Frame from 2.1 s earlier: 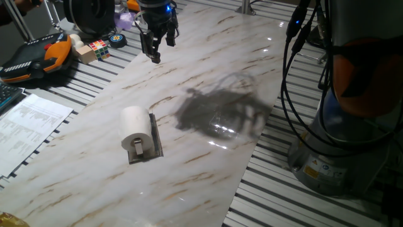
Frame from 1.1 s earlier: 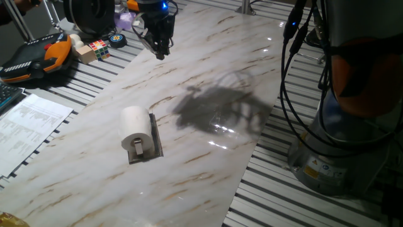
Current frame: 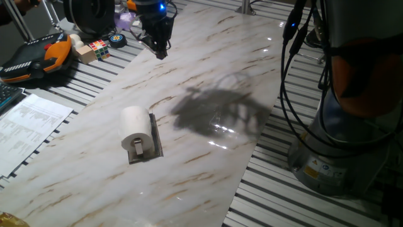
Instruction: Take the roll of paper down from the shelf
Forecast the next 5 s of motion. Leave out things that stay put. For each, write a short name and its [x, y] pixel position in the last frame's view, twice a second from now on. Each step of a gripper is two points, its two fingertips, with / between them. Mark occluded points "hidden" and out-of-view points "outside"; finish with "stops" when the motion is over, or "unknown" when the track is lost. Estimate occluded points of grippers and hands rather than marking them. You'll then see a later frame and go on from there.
gripper: [162, 58]/[162, 58] [158, 63]/[158, 63] [153, 71]/[153, 71] [149, 79]/[149, 79] [145, 87]/[145, 87] [146, 93]/[146, 93] [143, 98]/[143, 98] [141, 99]/[141, 99] [141, 99]/[141, 99] [141, 100]/[141, 100] [139, 104]/[140, 103]

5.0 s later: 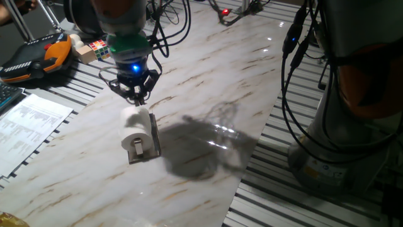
white toilet paper roll: [136, 129] [136, 129] [136, 129] [136, 129] [136, 129] [136, 129] [136, 129] [135, 129] [135, 125] [135, 119] [133, 113]
gripper: [139, 103]/[140, 103] [128, 107]/[140, 104] [119, 111]/[144, 105] [119, 118]/[148, 111] [118, 124]/[147, 117] [118, 125]/[147, 118] [121, 127]/[146, 120] [125, 125]/[142, 120] [125, 120]/[142, 116] [125, 114]/[140, 109] [124, 107]/[140, 103]

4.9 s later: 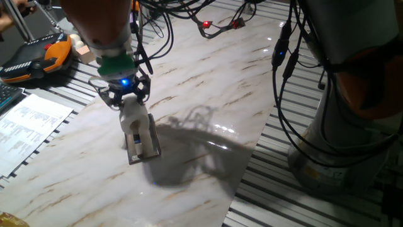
white toilet paper roll: [133, 114] [132, 107] [133, 102] [134, 99] [137, 96] [142, 93] [151, 90] [156, 90] [159, 91] [160, 93] [159, 95]
gripper: [124, 109]/[140, 104] [123, 102]/[139, 98] [124, 97]/[140, 94] [126, 92]/[141, 90] [128, 90]/[143, 87] [135, 87]/[150, 86] [143, 84]/[158, 82] [150, 85]/[164, 82] [150, 88]/[163, 83] [150, 90]/[163, 84] [151, 91]/[161, 84]

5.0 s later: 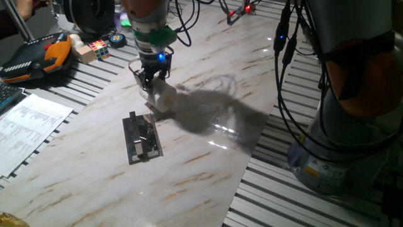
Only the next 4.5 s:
gripper: [151, 91]/[162, 84] [151, 94]/[161, 86] [150, 94]/[162, 86] [145, 94]/[164, 82] [140, 87]/[160, 74] [136, 82]/[149, 74] [138, 71]/[142, 69] [142, 67]/[142, 67] stops

